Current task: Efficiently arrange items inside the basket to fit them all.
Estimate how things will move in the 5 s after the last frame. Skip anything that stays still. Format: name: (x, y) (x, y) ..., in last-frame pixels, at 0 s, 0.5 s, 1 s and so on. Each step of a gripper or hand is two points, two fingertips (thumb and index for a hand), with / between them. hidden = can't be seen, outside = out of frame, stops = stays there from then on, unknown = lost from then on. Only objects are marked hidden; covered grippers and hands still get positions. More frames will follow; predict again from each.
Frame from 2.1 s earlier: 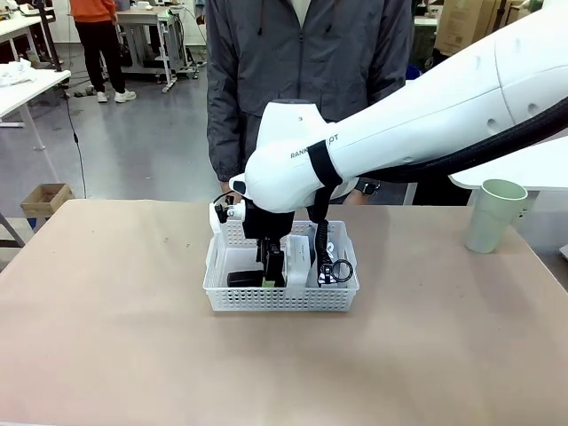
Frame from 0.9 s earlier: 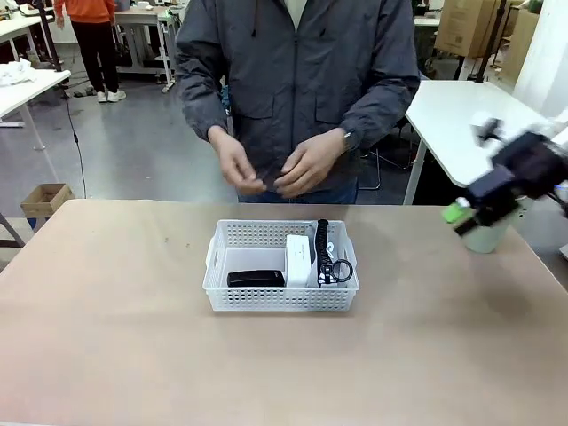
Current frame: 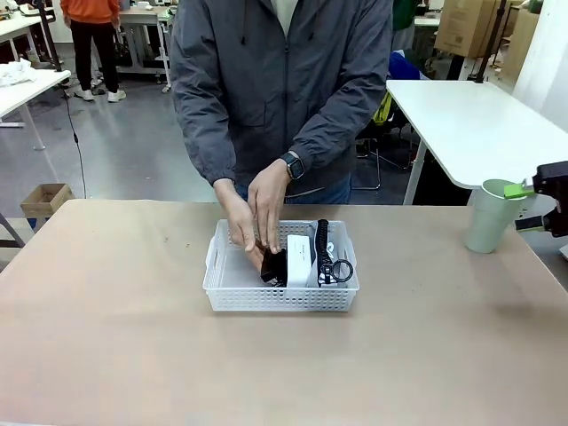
human hand on the left: (248, 249)/(265, 272) (257, 241)/(269, 269) (238, 228)/(244, 250) (220, 216)/(219, 231) (211, 208)/(207, 220) (218, 208)/(213, 219) (225, 207)/(220, 218) (232, 207)/(227, 218) (238, 206)/(234, 218) (245, 206)/(240, 217) (245, 206)/(240, 217)
human hand on the right: (253, 217)/(264, 247) (269, 198)/(274, 223) (290, 203)/(295, 222) (311, 207)/(315, 222) (324, 210)/(329, 222) (327, 210)/(331, 221) (330, 210)/(334, 221) (334, 209)/(339, 221) (340, 209)/(344, 221) (345, 209)/(349, 221) (346, 209)/(350, 221)
robot's right gripper: (513, 227)/(502, 194) (513, 228)/(502, 196) (513, 228)/(502, 196) (514, 228)/(503, 196) (554, 235)/(547, 212) outside/(563, 250) outside/(559, 255) (555, 267)/(545, 269) (521, 256)/(515, 264) (507, 250)/(499, 262) (503, 242)/(492, 255)

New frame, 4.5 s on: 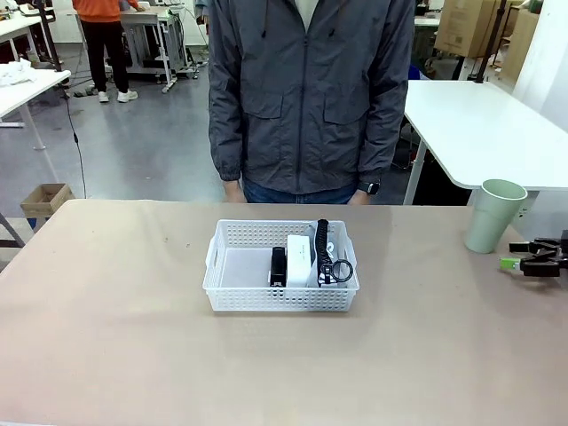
light green plastic cup: (493, 216) (493, 216) (493, 216) (493, 214) (491, 212) (490, 213) (489, 213) (489, 201) (490, 209) (490, 230) (443, 221)
robot's right gripper: (507, 250)/(499, 262) (503, 242)/(492, 255) (487, 235)/(476, 248) (479, 225)/(468, 236) (480, 214)/(469, 227) (480, 206)/(471, 216) (472, 212)/(468, 219) (473, 196)/(472, 205) (456, 204)/(476, 196) (460, 252)/(488, 242) (460, 246)/(488, 235)

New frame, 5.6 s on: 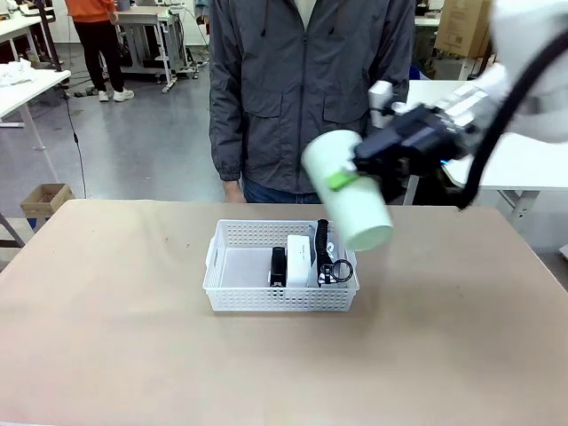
light green plastic cup: (347, 190) (299, 207) (280, 220) (269, 223) (259, 232) (255, 248) (250, 259) (249, 264) stops
robot's right gripper: (345, 213)/(334, 188) (304, 222)/(264, 209) (291, 229)/(248, 231) (289, 228)/(247, 231) (278, 238)/(238, 234) (278, 252)/(241, 248) (271, 260)/(234, 259) (271, 269)/(235, 269) (271, 270)/(231, 270) (271, 272)/(230, 272) (271, 262)/(229, 261)

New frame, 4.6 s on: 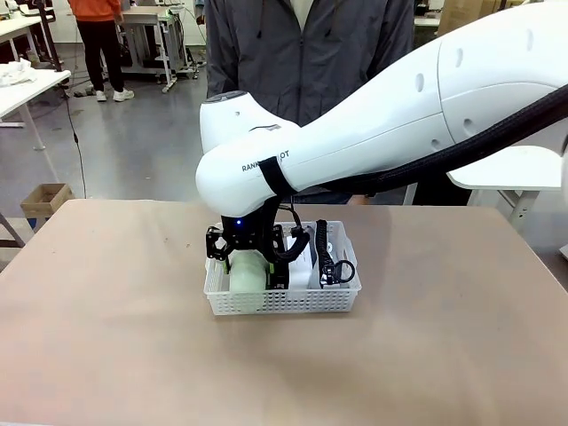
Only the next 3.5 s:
robot's right gripper: (271, 272)/(230, 272) (272, 254)/(229, 252) (333, 224)/(287, 214) (440, 206)/(411, 173) (558, 185)/(554, 129) outside outside outside

